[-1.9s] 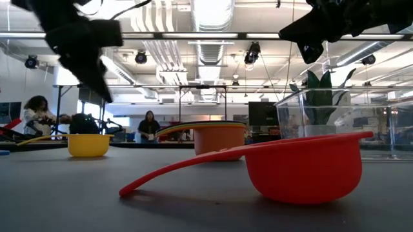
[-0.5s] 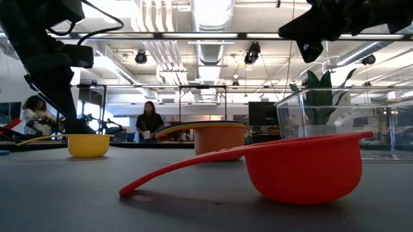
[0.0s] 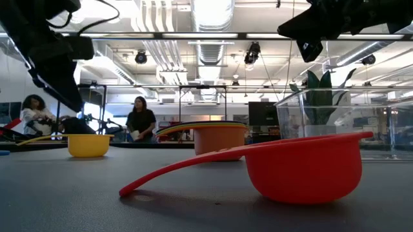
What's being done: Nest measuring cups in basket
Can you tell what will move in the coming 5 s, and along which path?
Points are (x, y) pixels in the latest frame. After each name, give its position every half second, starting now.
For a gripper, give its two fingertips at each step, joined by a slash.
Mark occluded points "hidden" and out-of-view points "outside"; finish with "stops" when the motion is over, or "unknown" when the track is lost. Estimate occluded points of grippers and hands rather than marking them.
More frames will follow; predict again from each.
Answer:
yellow measuring cup: (84, 144) (84, 144) (84, 144) (84, 144) (84, 144) (116, 105) (167, 76) (203, 84) (212, 99) (214, 114) (214, 131)
robot's left gripper: (79, 111)/(81, 107) (78, 112)/(81, 104) (68, 127)/(71, 122) (58, 142)/(58, 143) (56, 152)/(55, 154) (88, 128)/(86, 127) (149, 85)/(146, 82) (180, 103)/(180, 102) (187, 113)/(188, 113) (190, 113)/(191, 111) (188, 101)/(188, 97)

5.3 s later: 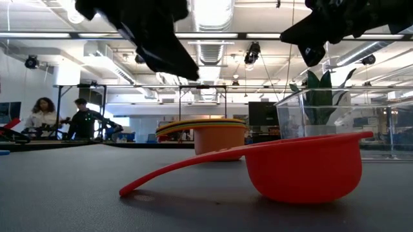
teal measuring cup: hidden hidden hidden hidden hidden hidden hidden hidden hidden (288, 8) (237, 56)
robot's left gripper: (197, 78)/(196, 70) (177, 31)/(173, 18) (176, 34)/(173, 21) outside (176, 14)/outside (172, 8)/outside (173, 7)/outside (173, 9)/outside (173, 10)/outside (171, 12)/outside (151, 9)/outside
robot's right gripper: (280, 37)/(280, 37) (280, 39)/(280, 39) (278, 38)/(278, 38) (282, 8)/(282, 8) (391, 41)/(391, 41) outside outside outside outside (319, 10)/(319, 10) (233, 65)/(233, 65)

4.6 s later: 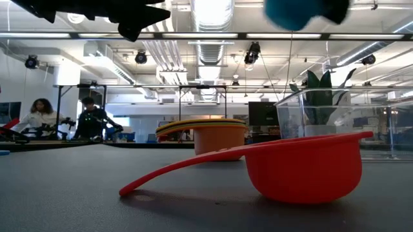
teal measuring cup: (288, 8) (224, 68) (212, 105) (214, 121) (214, 126) stops
red measuring cup: (290, 166) (290, 166) (290, 166) (290, 166) (290, 166) (290, 166) (290, 166) (283, 159) (277, 163) stops
robot's left gripper: (169, 14)/outside (149, 10)/outside (149, 11)/outside (150, 12)/outside (149, 15)/(143, 1) (151, 19)/(145, 4) (157, 25)/(151, 12) stops
robot's right gripper: (287, 21)/(287, 21) (228, 77)/(228, 77) (216, 108)/(216, 108) (217, 112)/(218, 114) (226, 73)/(226, 79) (244, 65)/(242, 74) (263, 114)/(259, 123) (274, 144)/(267, 152) (269, 126)/(263, 135) (274, 134)/(269, 139) (268, 148)/(264, 151)

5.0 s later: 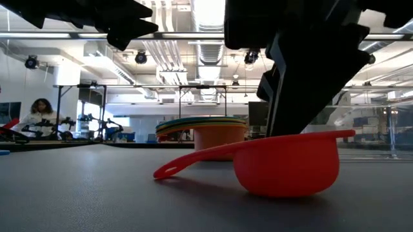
red measuring cup: (277, 163) (276, 165) (239, 112) (207, 78) (204, 89) (214, 99) (219, 112) (219, 122) stops
robot's left gripper: (157, 28)/(152, 15) (157, 28)/(152, 15) (157, 28)/(152, 15) (157, 28)/(152, 15) (157, 29)/(152, 16) (157, 32)/(151, 20) (157, 32)/(152, 20) (155, 40)/(149, 29) (152, 47)/(147, 36) (154, 57)/(151, 44) (163, 55)/(158, 41)
robot's right gripper: (268, 148)/(264, 151) (266, 155)/(266, 155) (239, 83)/(239, 83) (212, 79)/(212, 79) (205, 85)/(205, 85) (222, 97)/(222, 97) (220, 115)/(220, 115) (220, 100)/(217, 104) (232, 50)/(227, 59) outside/(237, 7) outside

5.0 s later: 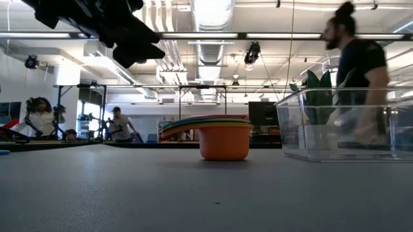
blue measuring spoon: (2, 153) (2, 153) (2, 153) (2, 153) (2, 153) (3, 153) (6, 153) (10, 159) (54, 146) (129, 121) (203, 96)
robot's left gripper: (163, 55)/(158, 41) (123, 66)/(115, 55) (37, 97)/(17, 87) outside outside outside outside outside (14, 141)/outside (147, 90)/(140, 89) (193, 100)/(187, 100)

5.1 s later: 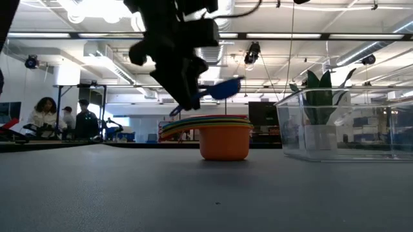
blue measuring spoon: (218, 92) (218, 106) (217, 116) stops
robot's left gripper: (195, 108)/(189, 108) (192, 114)/(186, 113) (197, 112)/(190, 111) (190, 79)/(180, 74) (194, 92)/(191, 89) (202, 116)/(200, 114) (197, 130)/(195, 128) (186, 137)/(181, 134) (179, 124)/(173, 121) (171, 102)/(163, 96) (170, 120)/(166, 121)
robot's right gripper: outside outside outside outside outside (239, 8)/(238, 13) (243, 13)/(241, 18) (245, 15)/(243, 20) (250, 19)/(248, 24) outside outside

